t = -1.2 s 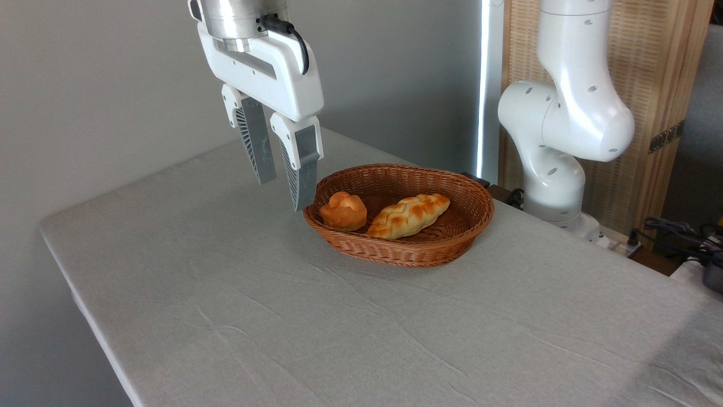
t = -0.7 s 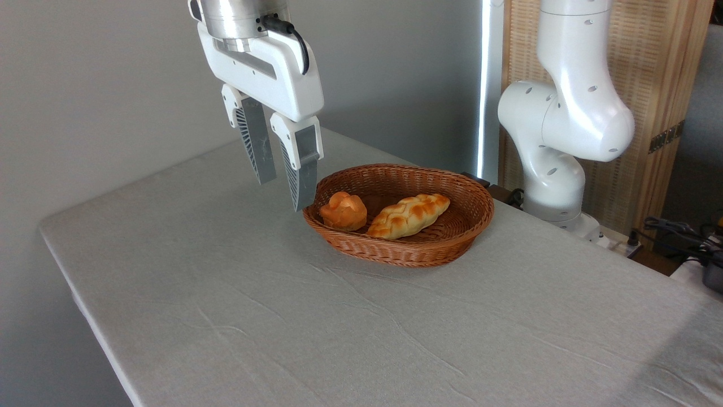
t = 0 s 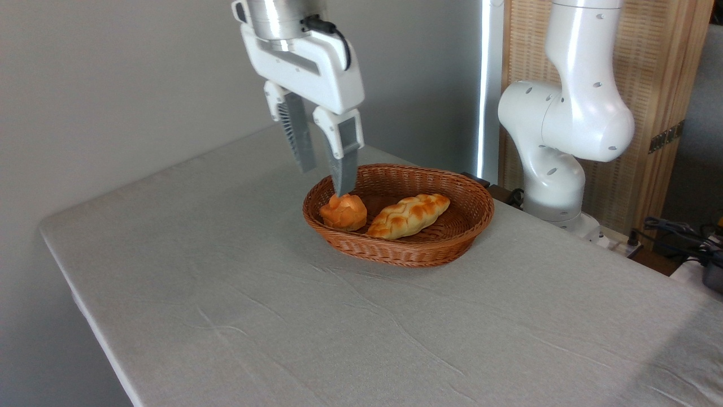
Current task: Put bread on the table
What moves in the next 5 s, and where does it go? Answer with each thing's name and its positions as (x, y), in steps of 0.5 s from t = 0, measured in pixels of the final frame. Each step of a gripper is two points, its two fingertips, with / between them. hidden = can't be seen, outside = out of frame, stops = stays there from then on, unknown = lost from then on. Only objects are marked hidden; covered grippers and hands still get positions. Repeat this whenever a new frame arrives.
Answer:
round orange bread bun: (343, 213) (343, 213) (344, 213) (345, 213) (345, 214) (345, 214) (330, 212) (307, 209) (288, 224) (273, 251) (259, 278)
robot gripper: (308, 171)/(343, 197) (335, 171)/(356, 192) (341, 192)/(354, 209) (343, 202)/(355, 218) (345, 205)/(355, 219) (345, 206)/(353, 217) (331, 202)/(339, 213) (307, 197)/(317, 207) (282, 203)/(293, 217) (256, 218)/(267, 237) (230, 233)/(241, 257)

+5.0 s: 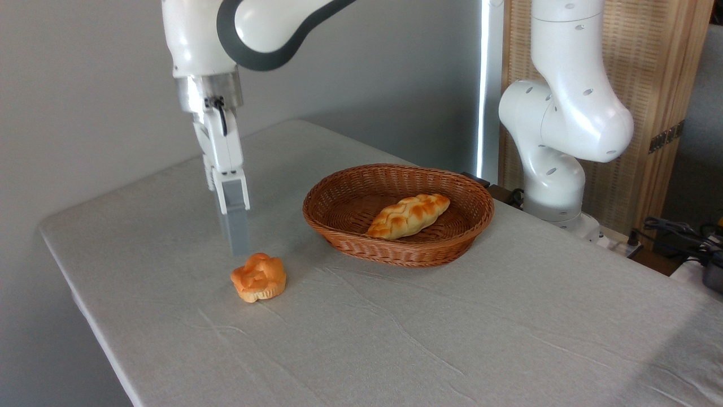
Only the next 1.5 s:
robot gripper: (230, 233)/(241, 257) (242, 211)/(264, 237) (254, 189)/(288, 217) (261, 176)/(302, 205)

